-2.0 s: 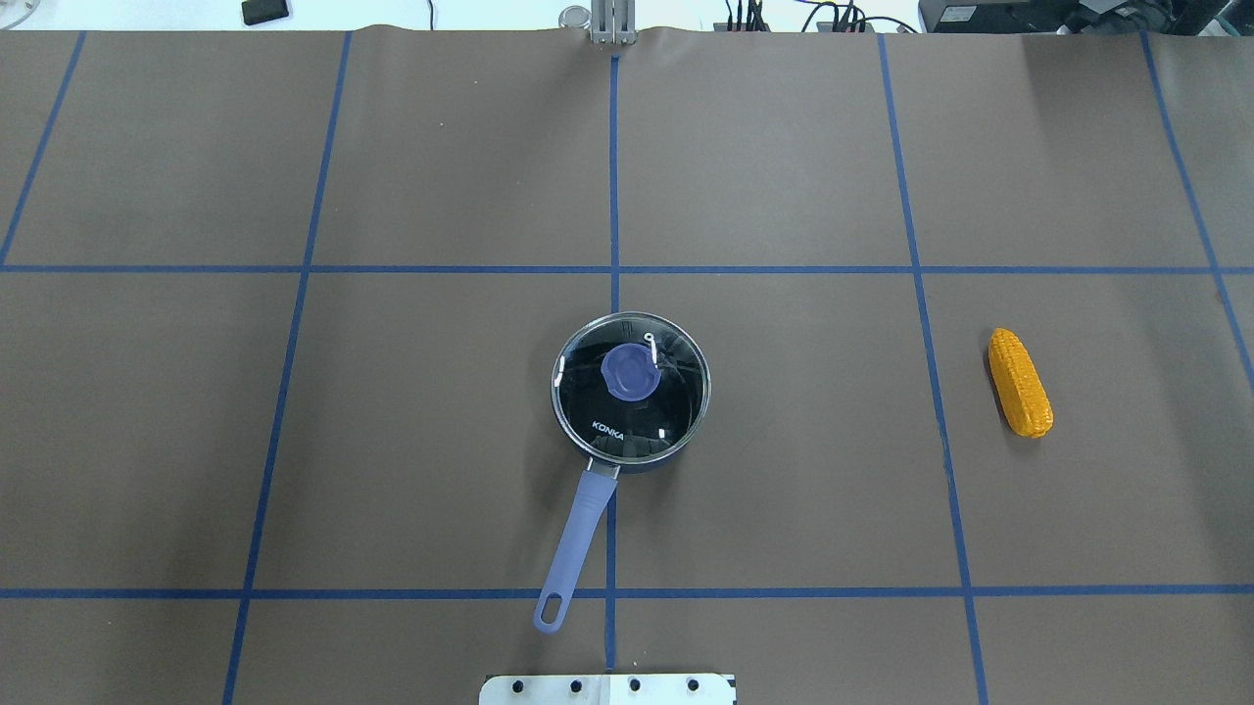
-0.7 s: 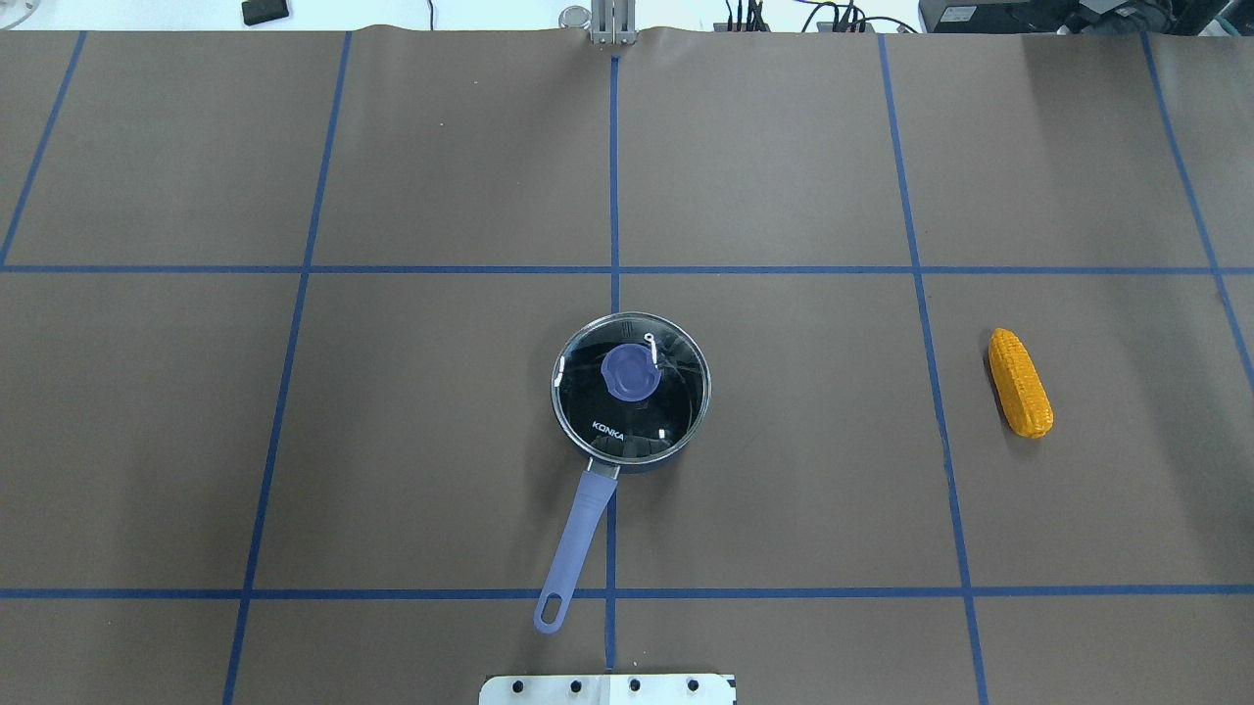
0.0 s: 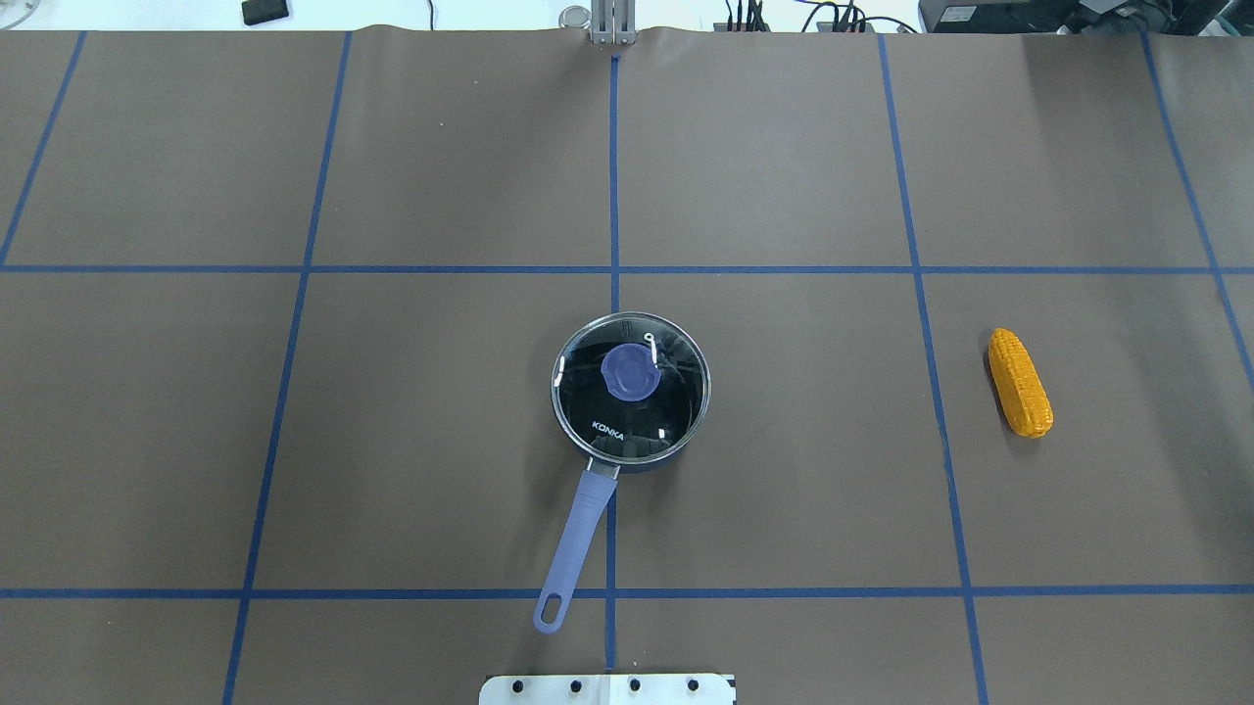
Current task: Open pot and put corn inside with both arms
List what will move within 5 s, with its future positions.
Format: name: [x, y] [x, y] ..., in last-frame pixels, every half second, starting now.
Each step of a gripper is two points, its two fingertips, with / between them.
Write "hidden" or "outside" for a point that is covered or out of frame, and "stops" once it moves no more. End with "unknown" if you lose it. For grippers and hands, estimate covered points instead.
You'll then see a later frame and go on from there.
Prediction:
glass lid with blue knob: [631, 388] [631, 388] [631, 388] [631, 388] [631, 388] [631, 388] [631, 388] [631, 388] [632, 387] [632, 382] [605, 373]
robot's left gripper: outside outside/[57, 167] [261, 250]/[347, 242] [448, 320]/[535, 312] [571, 349]/[655, 340] [593, 383]/[675, 376] [596, 389]/[677, 384] [600, 386]/[681, 381] [604, 384]/[670, 379] [606, 377]/[664, 373] [587, 362]/[643, 358]

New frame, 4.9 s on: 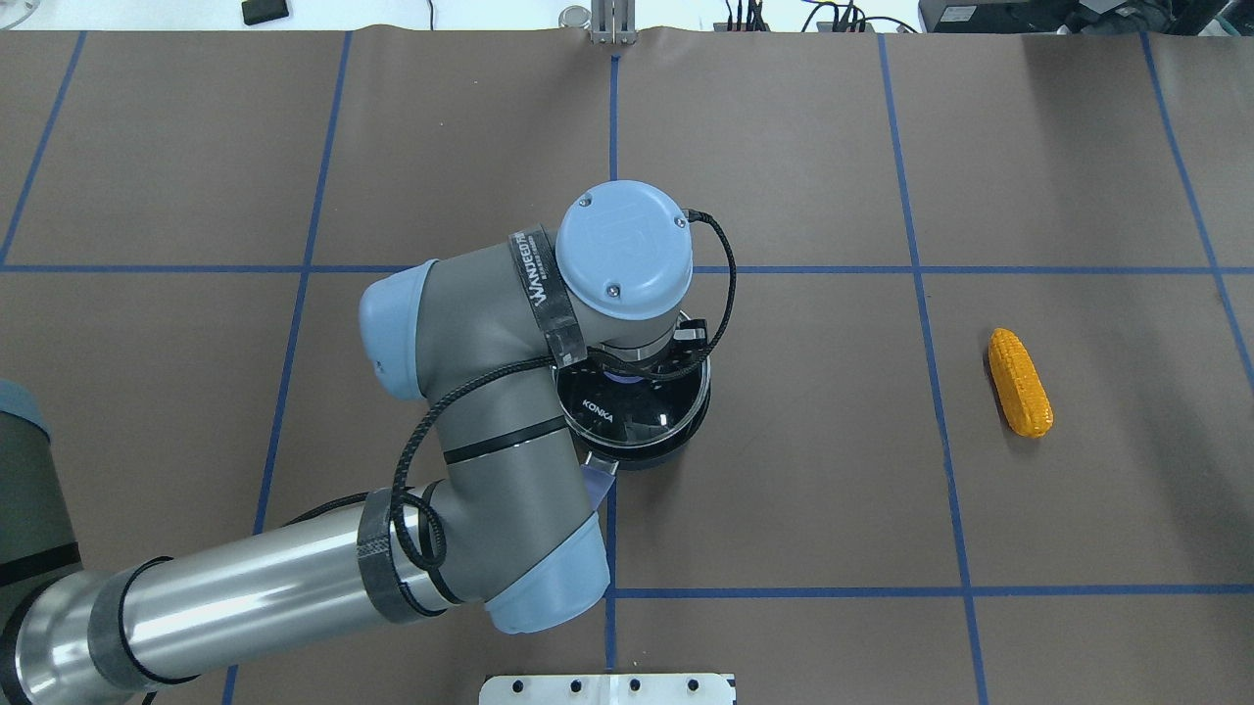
glass lid with blue knob: [631, 374] [518, 363] [336, 333] [240, 357] [144, 381] [145, 396] stops
robot's left gripper: [601, 365]/[655, 361] [490, 357]/[550, 360] [291, 316]/[348, 332] [138, 331]/[188, 355] [103, 364]/[143, 392] [112, 382]/[146, 408] [105, 369]/[151, 404] outside/[60, 294] outside outside outside
robot's right gripper: outside outside outside outside outside outside outside outside [1167, 233]/[1241, 229] [1051, 296]/[1123, 290] [982, 357]/[1054, 353]

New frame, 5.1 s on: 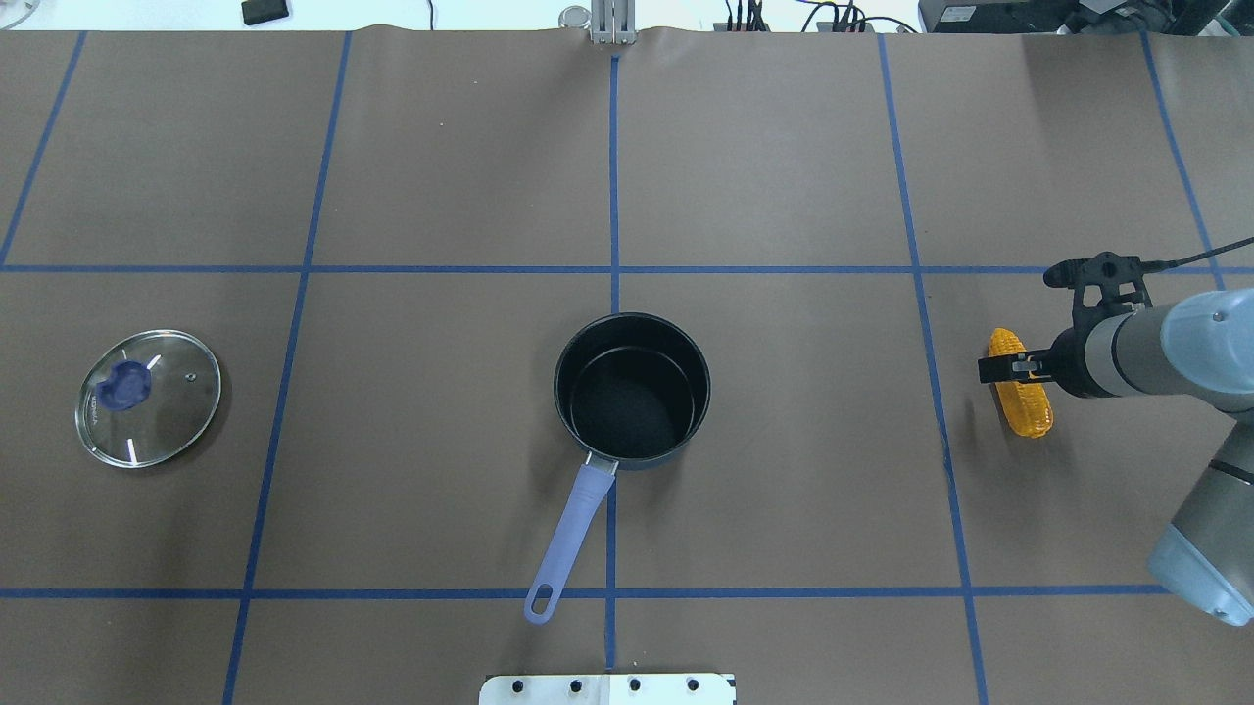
yellow corn cob: [1019, 382] [1014, 380] [997, 374] [881, 332] [765, 291] [696, 318] [649, 377] [627, 405] stops
robot's right gripper: [987, 372]/[1059, 367] [996, 402]/[1058, 396] [991, 397]/[1022, 393] [920, 328]/[951, 326] [763, 287]/[797, 289] [633, 350]/[668, 353] [598, 367]/[660, 373] [649, 264]/[730, 270] [883, 106]/[965, 96] [1182, 133]/outside outside

